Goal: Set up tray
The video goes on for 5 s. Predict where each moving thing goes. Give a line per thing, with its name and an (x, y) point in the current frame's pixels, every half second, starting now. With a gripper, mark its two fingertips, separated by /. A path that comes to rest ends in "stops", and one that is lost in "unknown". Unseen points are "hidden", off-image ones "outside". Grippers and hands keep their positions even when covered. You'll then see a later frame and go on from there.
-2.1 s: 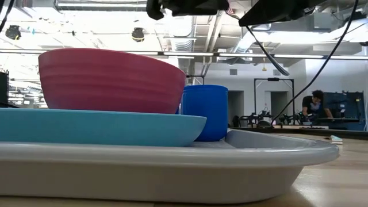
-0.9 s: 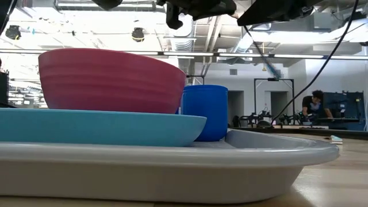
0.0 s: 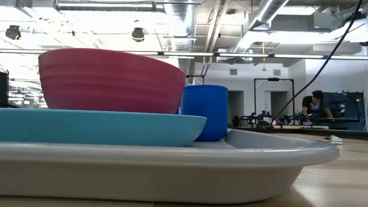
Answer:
teal plastic fork: hidden (13, 35) hidden (29, 43) (26, 61) (23, 75) hidden hidden hidden hidden hidden
purple plastic fork: hidden (45, 21) (27, 53) (21, 59) (24, 68) (24, 81) hidden hidden hidden hidden hidden
robot's left gripper: outside (67, 11)/(67, 11) (21, 75)/(21, 75) (27, 63)/(27, 63) (27, 83)/(27, 83) (29, 90)/(29, 90) (20, 106)/(20, 106) (7, 123)/(7, 123) outside outside outside

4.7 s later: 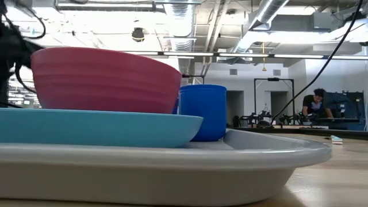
gray tray: (151, 171) (151, 171) (151, 171) (151, 171) (151, 171) (151, 171) (151, 171) (151, 171) (174, 170) (177, 170) (177, 170)
teal plate: (93, 128) (93, 128) (93, 128) (93, 128) (93, 128) (93, 128) (93, 128) (93, 128) (103, 128) (111, 129) (111, 129)
pink bowl: (105, 87) (105, 87) (105, 87) (105, 87) (105, 87) (105, 87) (105, 87) (105, 87) (124, 87) (166, 90) (166, 90)
blue cup: (202, 113) (202, 113) (202, 113) (202, 113) (202, 113) (202, 113) (202, 113) (202, 113) (211, 113) stops
robot's right gripper: outside outside outside outside (243, 1)/outside (241, 4)/(244, 2) (238, 5)/(241, 4) stops

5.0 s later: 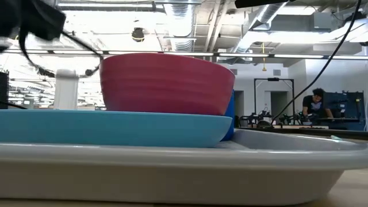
teal plastic knife: (336, 139) (336, 139) (336, 139) (336, 139) (336, 139) (330, 138) (326, 138) (325, 138) hidden hidden hidden
robot's left gripper: outside (96, 1)/(96, 1) (139, 7)/(142, 7) (155, 28)/(160, 29) (157, 25)/(162, 27) (156, 26)/(162, 28) (156, 28)/(161, 30) (156, 28)/(161, 30) (156, 29)/(161, 30) (156, 28)/(161, 30) (137, 24)/(140, 25)
robot's right gripper: (237, 6)/(239, 5) outside (316, 75)/(318, 75) (324, 108)/(330, 106) (337, 132)/(345, 130) (339, 132)/(347, 130) (321, 129)/(329, 129) (322, 141)/(330, 141) (319, 139)/(321, 139) (316, 137)/(318, 137) (300, 85)/(302, 85)

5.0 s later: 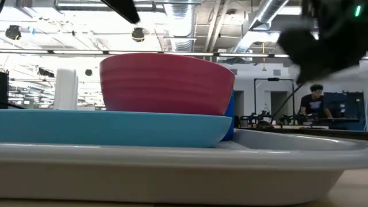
robot's left gripper: (137, 24)/(140, 25) outside outside outside outside outside outside outside outside outside outside
robot's right gripper: (300, 85)/(302, 85) outside outside outside outside outside outside outside outside outside outside

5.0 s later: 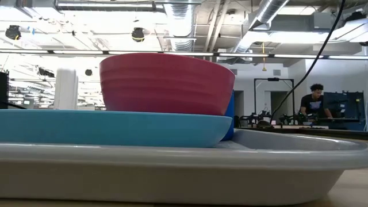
robot's left gripper: outside outside outside outside outside outside (82, 5)/(82, 5) outside outside outside outside

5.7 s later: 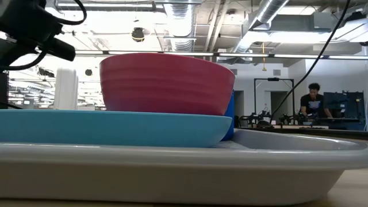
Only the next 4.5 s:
robot's left gripper: outside (13, 87)/outside outside (0, 90)/outside outside outside outside outside outside outside

